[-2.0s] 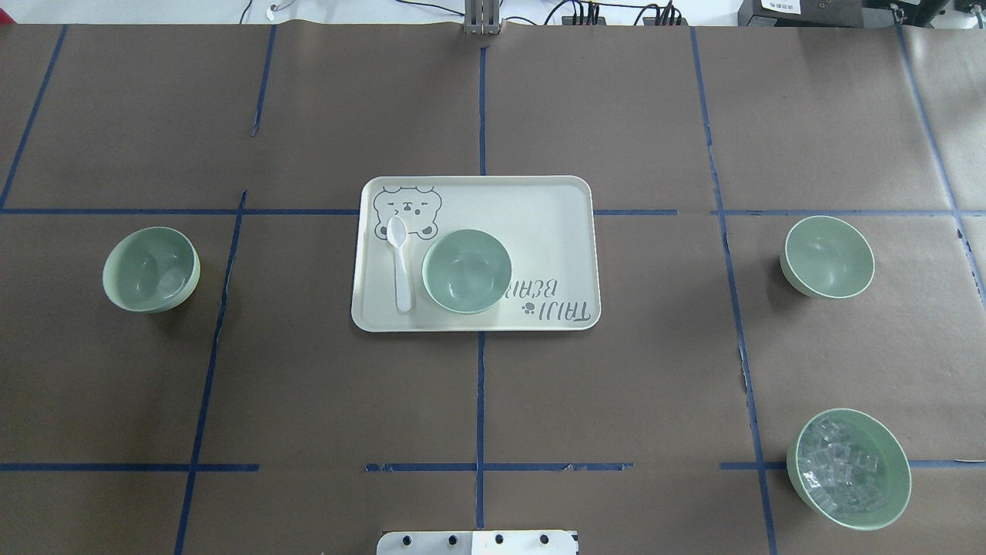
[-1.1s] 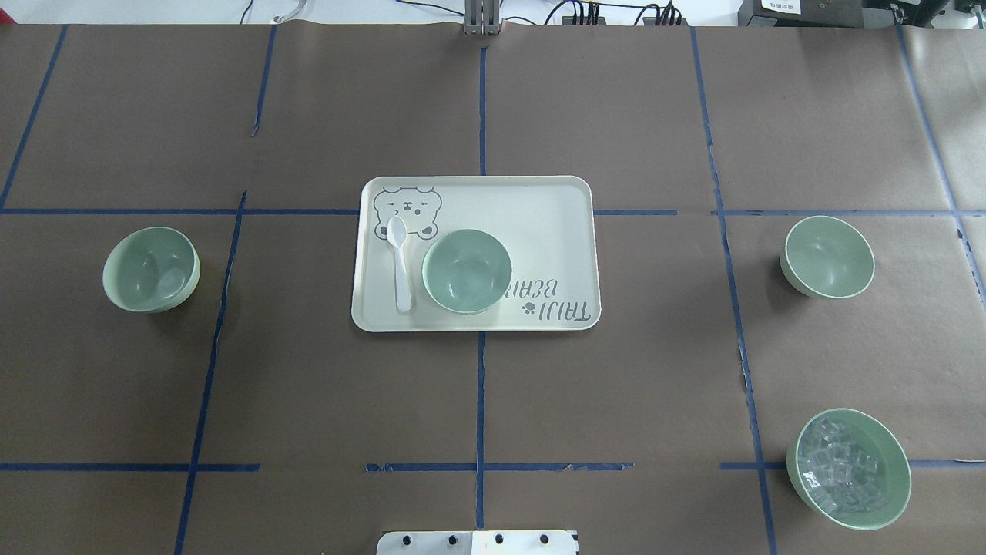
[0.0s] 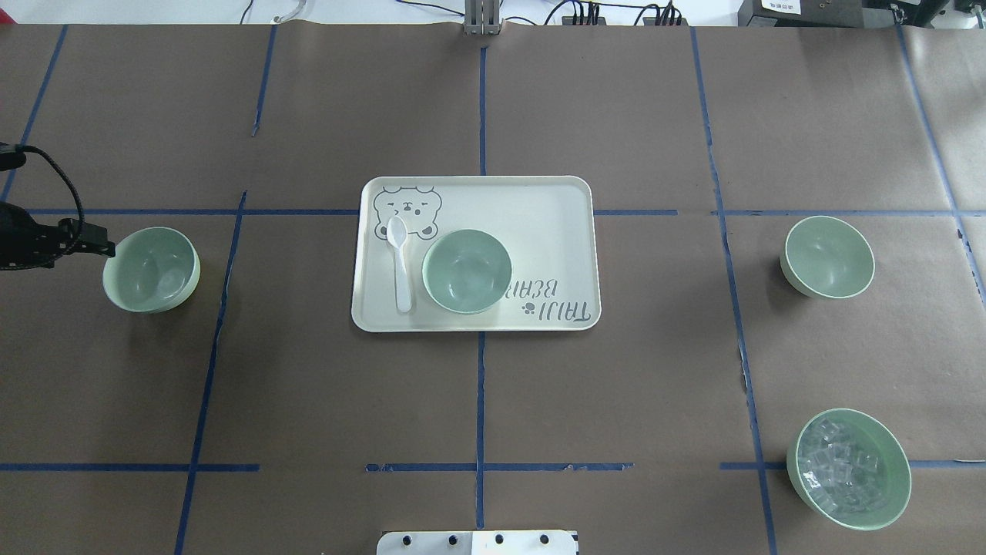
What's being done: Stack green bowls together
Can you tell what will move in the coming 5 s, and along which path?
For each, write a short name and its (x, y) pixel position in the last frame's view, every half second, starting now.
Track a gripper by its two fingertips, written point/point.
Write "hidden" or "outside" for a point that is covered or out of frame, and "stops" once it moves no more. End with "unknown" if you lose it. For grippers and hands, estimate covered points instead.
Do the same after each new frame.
empty green bowl: (151, 270) (151, 270) (151, 270) (154, 269) (159, 266) (167, 253) (206, 218) (277, 206) (367, 229) (457, 251) (467, 252)
empty green bowl: (827, 257) (827, 257) (827, 257) (827, 257) (827, 257) (827, 257) (827, 257) (832, 246) (844, 222) (855, 198) (855, 183)
robot's left gripper: (50, 258)/(108, 249) (80, 276)/(132, 268) (93, 280)/(132, 274) (111, 280)/(125, 278) (128, 280)/(131, 280) (132, 262)/(134, 261) (180, 225)/(183, 224) (301, 231)/(303, 230) (400, 256)/(402, 254) (450, 281)/(452, 280) (433, 278)/(436, 276)
robot's right gripper: outside (967, 207)/outside (903, 223)/(961, 228) (873, 242)/(931, 243) (868, 249)/(922, 248) (864, 260)/(915, 258) (848, 265)/(896, 262) (847, 265)/(864, 263) (867, 247)/(870, 247) (885, 212)/(887, 212) (881, 194)/(884, 195)

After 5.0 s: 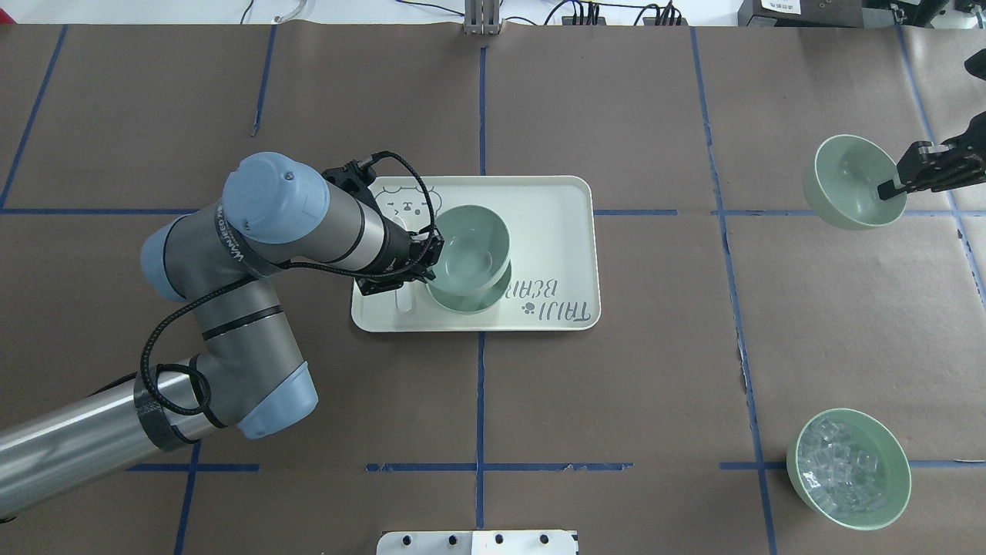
empty green bowl: (855, 182) (852, 176) (806, 151) (666, 159) (589, 197) (500, 236) (467, 247) (470, 261) stops
robot's left gripper: (431, 277)/(433, 275) (420, 282)/(442, 267) (390, 276)/(442, 245) (294, 208)/(355, 187) (150, 145)/(216, 134) (72, 139)/(140, 136) (4, 136)/(76, 139) outside/(49, 140) outside/(35, 144) outside outside
robot's right gripper: (881, 194)/(883, 194) (879, 189)/(881, 190) (842, 167)/(844, 167) (692, 180)/(695, 180) (563, 250)/(566, 250) (528, 254)/(531, 254) (512, 255)/(515, 255) (493, 249)/(522, 255) (537, 219)/(597, 230) (682, 210)/(746, 205) (879, 199)/(938, 184)

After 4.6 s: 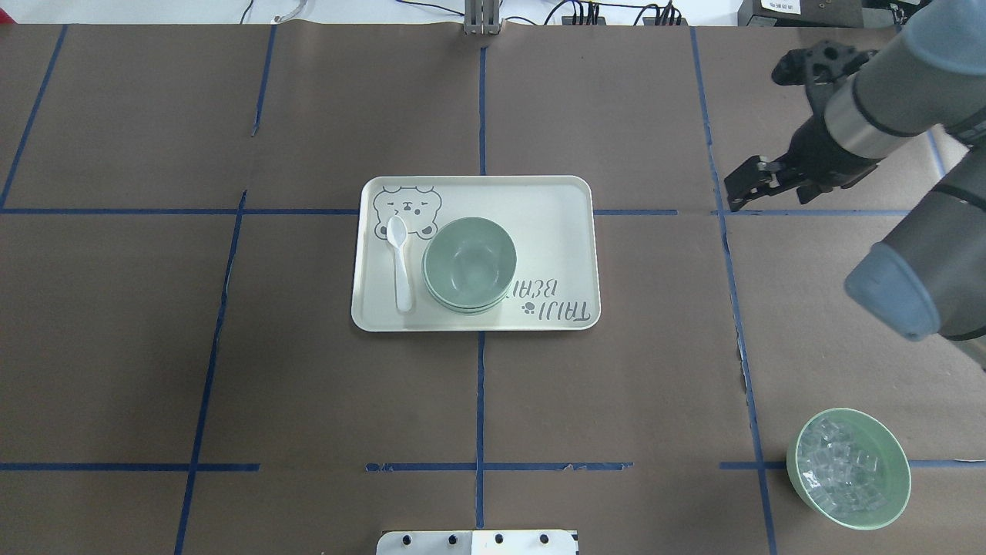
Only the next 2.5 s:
robot's right gripper: (732, 206)/(795, 198) (932, 204)/outside outside outside outside outside

